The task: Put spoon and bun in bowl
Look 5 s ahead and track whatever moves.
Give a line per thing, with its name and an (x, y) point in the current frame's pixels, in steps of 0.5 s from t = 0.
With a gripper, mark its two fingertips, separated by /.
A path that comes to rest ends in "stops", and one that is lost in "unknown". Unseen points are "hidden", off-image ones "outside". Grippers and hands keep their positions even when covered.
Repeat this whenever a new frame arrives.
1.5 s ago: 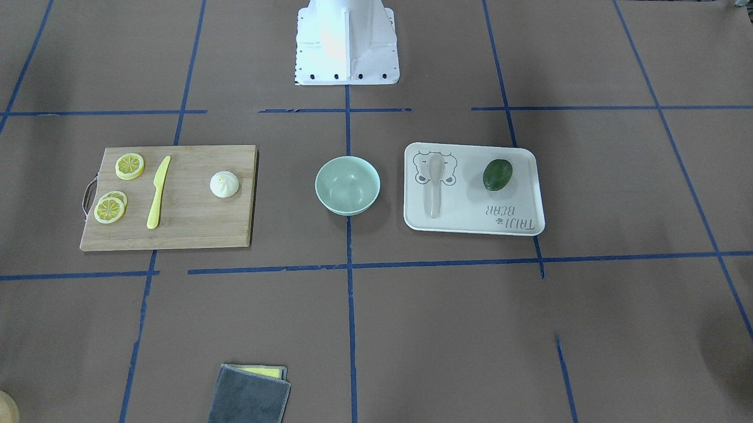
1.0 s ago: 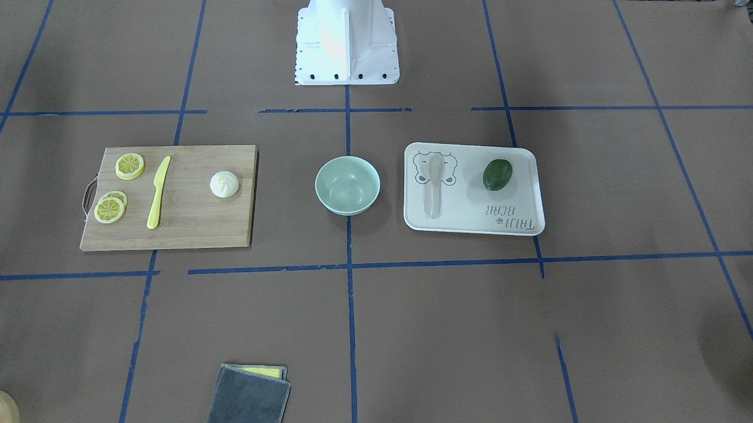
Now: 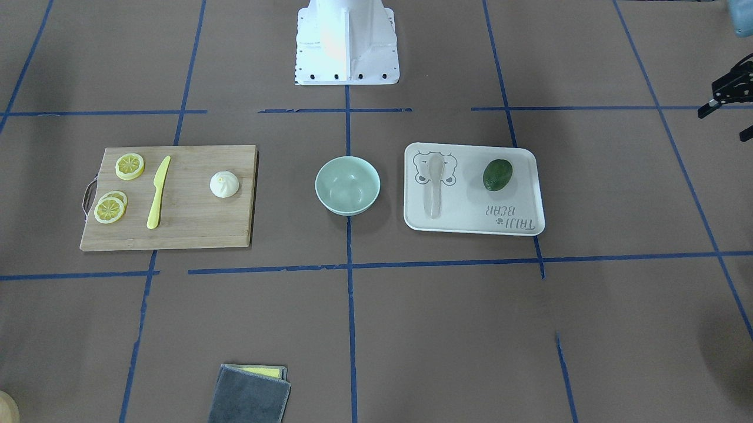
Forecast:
robot's left gripper: (743, 136)/(703, 115) (637, 165)/(598, 144) (529, 192)/(490, 178) (475, 192)/(438, 180) (460, 200)/(426, 190) (452, 202)/(426, 195) (442, 202)/(429, 198) (432, 196)/(429, 196) (391, 186)/(388, 186) (356, 200)/(353, 199) (361, 206)/(341, 200)
robot's right gripper: outside outside outside outside outside outside outside outside outside (2, 120)/outside (12, 121)/outside

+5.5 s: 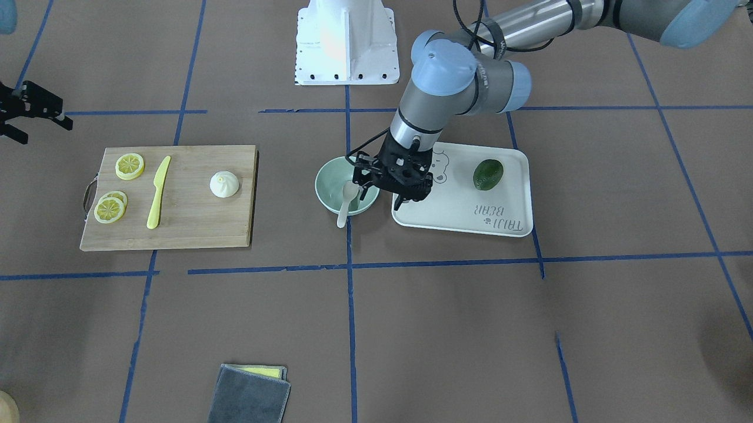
white bun: (225, 184) (225, 184) (225, 184) (225, 184) (225, 184) (226, 184) (251, 181) (299, 174) (346, 167) (344, 172) (342, 177)
robot's left gripper: (394, 208)/(363, 199) (473, 200)/(440, 188) (553, 200)/(513, 187) (559, 202)/(516, 188) (559, 203)/(516, 188) (559, 206)/(516, 192) (560, 206)/(516, 192) (567, 204)/(522, 190) (573, 204)/(528, 190) (575, 203)/(530, 190) (596, 207)/(550, 193)
robot's right gripper: (70, 127)/(29, 140) (188, 136)/(148, 145) (241, 150)/(200, 156) (249, 174)/(209, 178) (244, 183)/(209, 185) (237, 186)/(216, 187) (243, 177)/(223, 178) (301, 164)/(281, 163) (356, 169)/(335, 167) (360, 175)/(331, 171) (344, 165)/(303, 160)

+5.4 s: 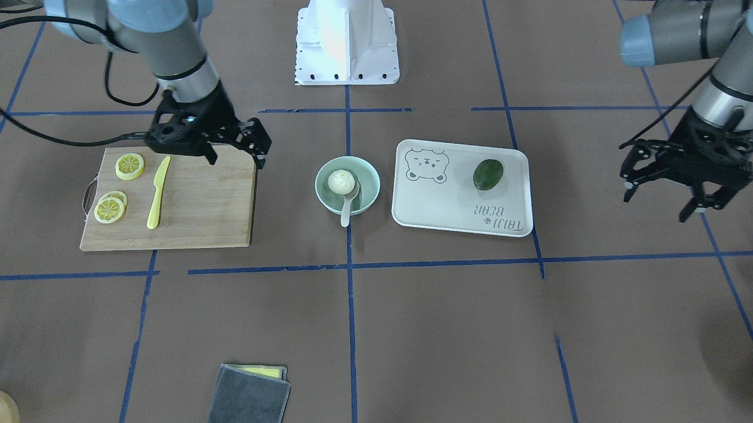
robot's left gripper: (678, 217)/(628, 199) outside/(725, 159) outside outside outside outside outside outside outside outside outside
robot's right gripper: (262, 165)/(219, 162) (119, 177)/(68, 180) outside outside outside outside outside outside stops

